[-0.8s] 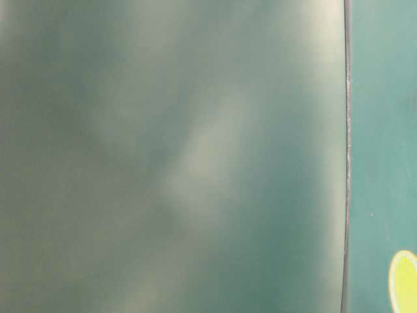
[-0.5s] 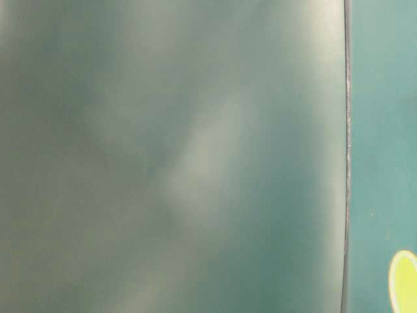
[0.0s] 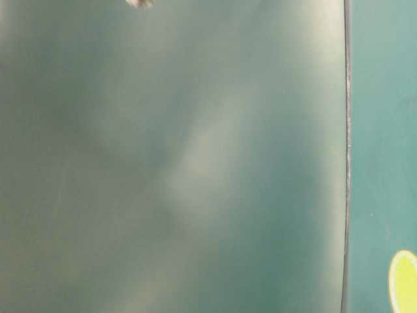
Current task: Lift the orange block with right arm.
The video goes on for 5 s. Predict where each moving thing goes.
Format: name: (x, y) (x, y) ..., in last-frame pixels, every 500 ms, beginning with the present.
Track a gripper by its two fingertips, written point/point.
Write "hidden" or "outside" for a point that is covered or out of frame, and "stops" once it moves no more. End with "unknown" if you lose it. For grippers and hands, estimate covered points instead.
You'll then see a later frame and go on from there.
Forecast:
black and white gripper: (136, 6)/(149, 6) (177, 60)/(191, 58) (229, 117)/(257, 109) (317, 176)/(336, 141) outside outside outside outside outside outside outside

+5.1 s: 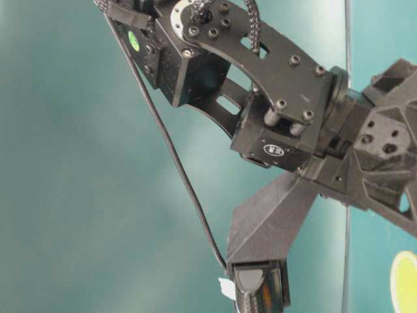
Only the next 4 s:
orange block: hidden (405, 189) (356, 192) (286, 199) (252, 190) stops
black and white gripper: outside (408, 219)/(388, 186) (354, 222)/(339, 187) (283, 230)/(273, 192) (248, 220)/(240, 183) stops

